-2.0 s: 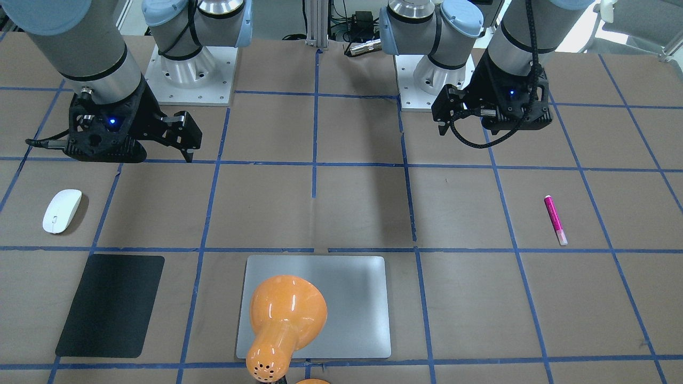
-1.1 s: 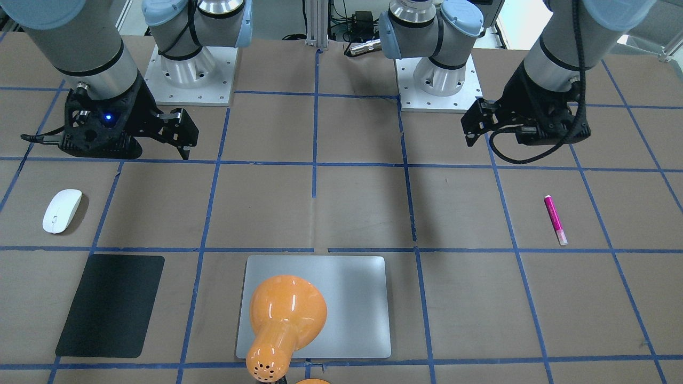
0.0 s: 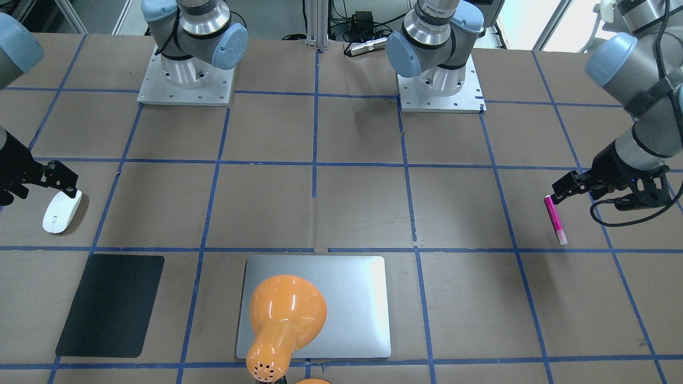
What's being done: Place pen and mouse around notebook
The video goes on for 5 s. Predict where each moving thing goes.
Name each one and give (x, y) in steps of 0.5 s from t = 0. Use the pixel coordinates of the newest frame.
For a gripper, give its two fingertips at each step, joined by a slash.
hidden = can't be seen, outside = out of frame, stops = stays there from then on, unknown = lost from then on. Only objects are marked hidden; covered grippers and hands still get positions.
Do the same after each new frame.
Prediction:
white computer mouse: (62, 211) (62, 211) (62, 211) (62, 211) (62, 211) (61, 232) (60, 253) (71, 270) (91, 282) (111, 295) (113, 297)
pink pen: (555, 220) (555, 220) (555, 220) (555, 220) (555, 220) (557, 220) (558, 221) (519, 220) (448, 220) (377, 219) (337, 208)
robot's left gripper: (589, 198)/(554, 201) (591, 211)/(556, 214) (581, 218)/(548, 221) (575, 225)/(546, 228) (565, 228)/(547, 229) (557, 228)/(551, 229) (567, 227)/(561, 229) (542, 236)/(537, 239) (465, 236)/(461, 241) (386, 223)/(383, 228) (346, 209)/(343, 215)
robot's right gripper: (74, 194)/(29, 194) (72, 207)/(30, 208) (77, 210)/(37, 212) (80, 207)/(40, 209) (79, 210)/(44, 211) (62, 216)/(35, 216) (60, 240)/(29, 242) (108, 283)/(78, 283) (127, 296)/(98, 297) (135, 297)/(94, 298) (119, 299)/(71, 300)

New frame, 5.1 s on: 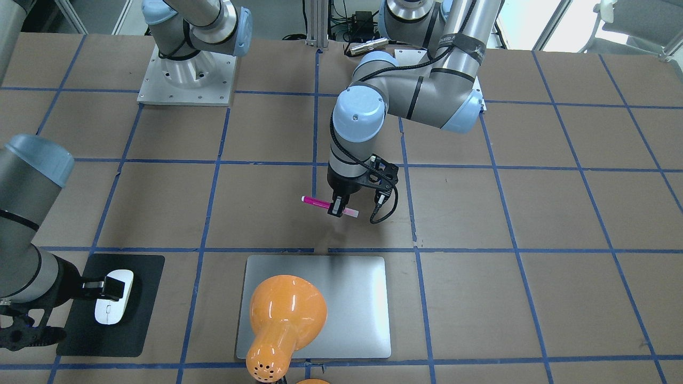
pink pen: (330, 206) (318, 205) (315, 210) (313, 216) stops
robot's left gripper: (341, 207)/(339, 213) (328, 204)/(327, 210) (324, 211)/(322, 216) (322, 215)/(321, 221) (327, 208)/(319, 228) (355, 212)/(328, 234) (410, 208)/(370, 218) (450, 186)/(404, 190) (483, 164)/(435, 164) (490, 152)/(442, 152) (493, 147)/(445, 147)
robot's right gripper: (118, 295)/(68, 296) (141, 254)/(86, 257) (168, 177)/(109, 178) (198, 155)/(141, 158) (190, 157)/(133, 158) (187, 157)/(129, 156) (185, 157)/(127, 155) (186, 155)/(129, 153) (182, 153)/(124, 151) (168, 155)/(111, 152) (167, 155)/(110, 152)

